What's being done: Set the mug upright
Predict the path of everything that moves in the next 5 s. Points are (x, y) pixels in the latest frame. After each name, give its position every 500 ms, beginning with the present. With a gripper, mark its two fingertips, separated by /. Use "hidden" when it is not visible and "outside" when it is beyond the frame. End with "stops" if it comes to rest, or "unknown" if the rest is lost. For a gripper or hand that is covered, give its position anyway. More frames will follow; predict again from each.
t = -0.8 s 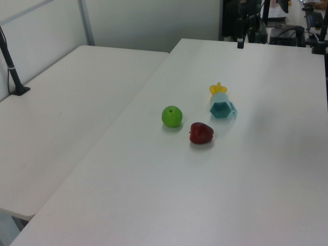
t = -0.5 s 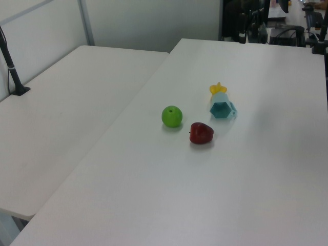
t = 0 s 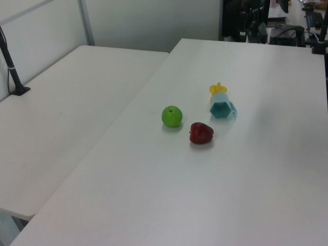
gripper: (254, 37)/(243, 42) (246, 46)/(238, 57) (233, 62)/(227, 77) (227, 68)/(222, 84) (223, 76)/(219, 94) (225, 87)/(224, 106) (222, 93)/(222, 108) (223, 92)/(223, 106) (222, 94)/(223, 103) (220, 90)/(220, 93) (220, 92)/(220, 94)

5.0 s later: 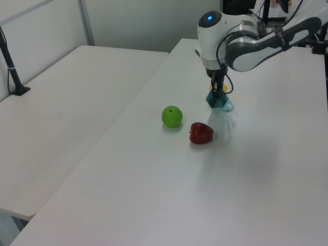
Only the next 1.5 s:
gripper: (220, 92)/(220, 95) (220, 96)/(219, 98) (223, 86)/(217, 95) (229, 69)/(218, 78)

